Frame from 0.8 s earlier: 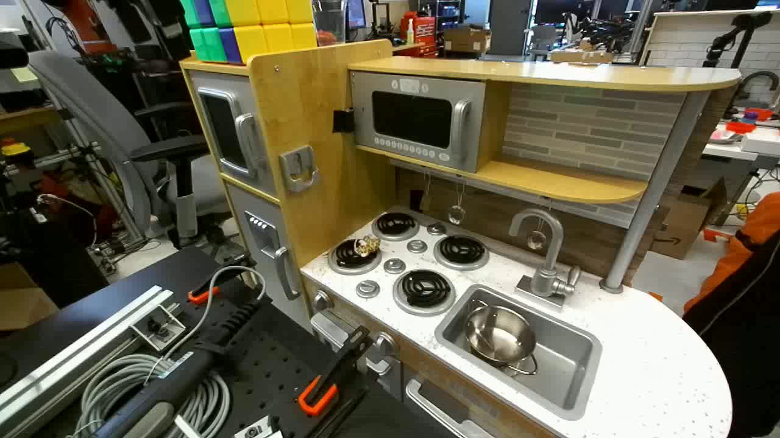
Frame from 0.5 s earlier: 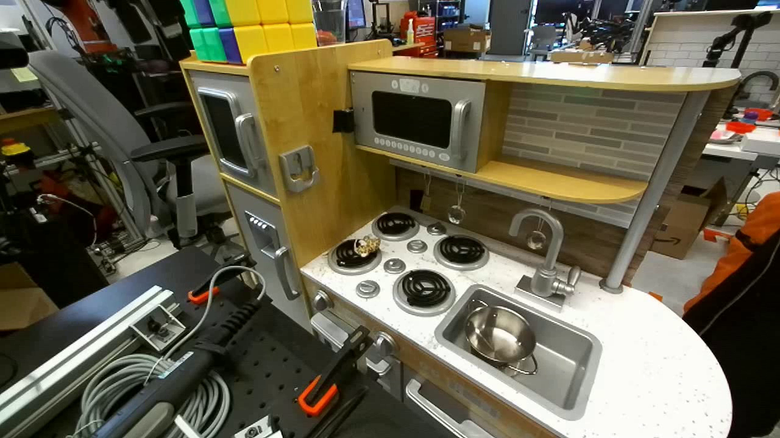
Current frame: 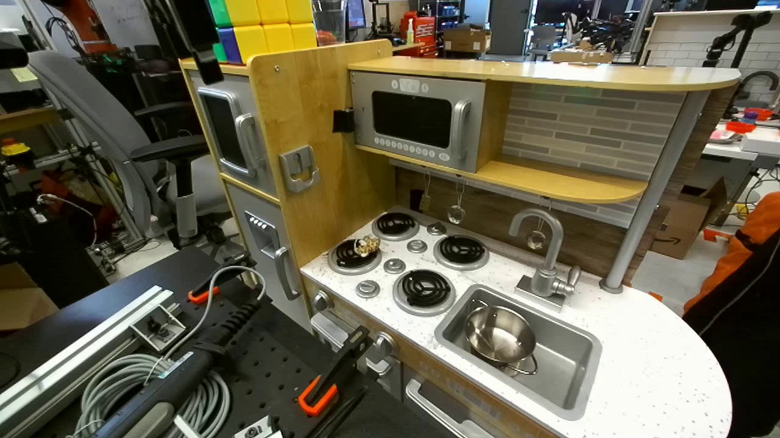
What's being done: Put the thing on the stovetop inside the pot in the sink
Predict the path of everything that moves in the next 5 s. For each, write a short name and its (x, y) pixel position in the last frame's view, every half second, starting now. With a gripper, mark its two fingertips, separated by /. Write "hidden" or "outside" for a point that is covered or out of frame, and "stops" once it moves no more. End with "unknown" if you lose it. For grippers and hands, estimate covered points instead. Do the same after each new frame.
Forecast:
small tan spotted toy animal: (367, 246) (367, 246) (367, 246) (367, 246) (367, 246) (367, 246) (367, 246) (366, 246) (369, 239) (387, 216) (433, 237)
gripper: (212, 79)/(187, 57) (304, 158)/(296, 127) (335, 196)/(337, 168) (340, 194)/(341, 166) (365, 244)/(364, 216) (368, 253)/(368, 226) (364, 253)/(366, 227) (367, 258)/(371, 237) (373, 247)/(375, 241) (391, 221)/(392, 219) (445, 237)/(447, 235)

